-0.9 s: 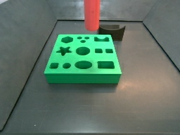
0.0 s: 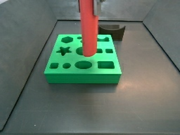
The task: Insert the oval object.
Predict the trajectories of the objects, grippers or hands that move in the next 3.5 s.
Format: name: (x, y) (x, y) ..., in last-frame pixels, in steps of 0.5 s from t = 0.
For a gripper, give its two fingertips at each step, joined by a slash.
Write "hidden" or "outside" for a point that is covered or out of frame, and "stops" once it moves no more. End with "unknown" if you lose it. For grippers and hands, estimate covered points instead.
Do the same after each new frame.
red oval peg: (89, 26) (88, 33) (86, 38) (85, 40) (84, 42) (83, 46) (83, 50) (83, 53)
robot gripper: (96, 15)/(80, 12) (93, 26)/(81, 19) (88, 33)/(82, 25) (84, 36)/(83, 28) (79, 39)/(84, 31) (79, 45)/(84, 36) (81, 50)/(83, 41) (82, 55)/(83, 46)

